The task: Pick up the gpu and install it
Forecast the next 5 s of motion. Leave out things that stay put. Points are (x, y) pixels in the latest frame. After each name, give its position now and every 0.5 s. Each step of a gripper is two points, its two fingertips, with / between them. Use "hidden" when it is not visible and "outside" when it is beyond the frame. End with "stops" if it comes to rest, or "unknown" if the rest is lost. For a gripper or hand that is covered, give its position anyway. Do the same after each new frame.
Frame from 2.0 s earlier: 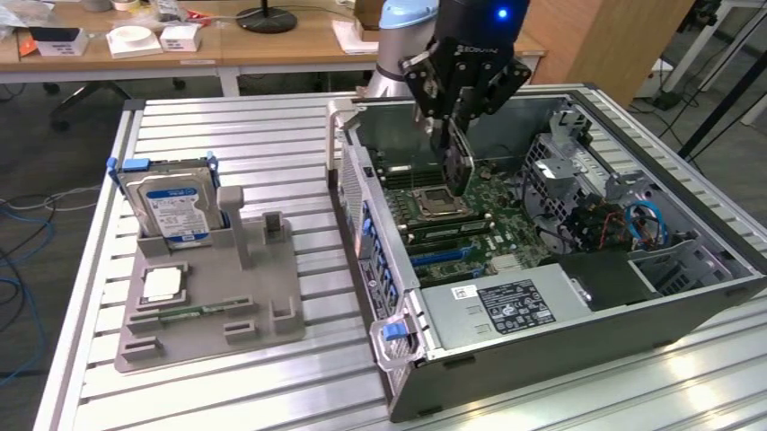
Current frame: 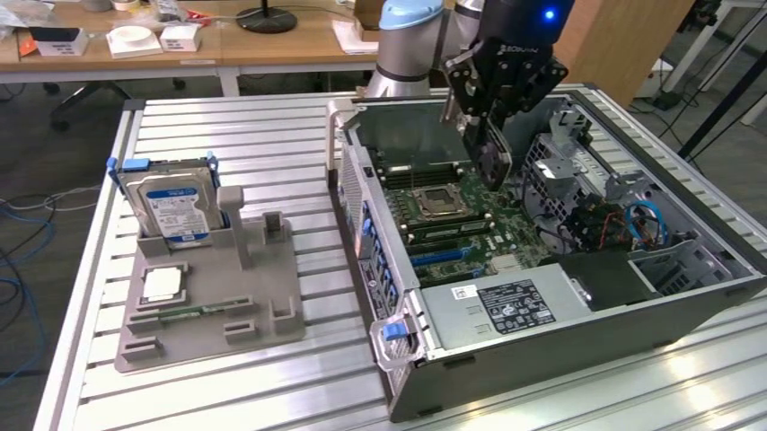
graphics card: (482, 141) (490, 140) (498, 138) (506, 137) (513, 136) (520, 134) stops
black robot gripper: (482, 133)/(494, 132) (490, 132)/(502, 131) (499, 131)/(511, 130) (507, 130)/(519, 128) (516, 129)/(527, 128) (522, 128)/(533, 127) stops

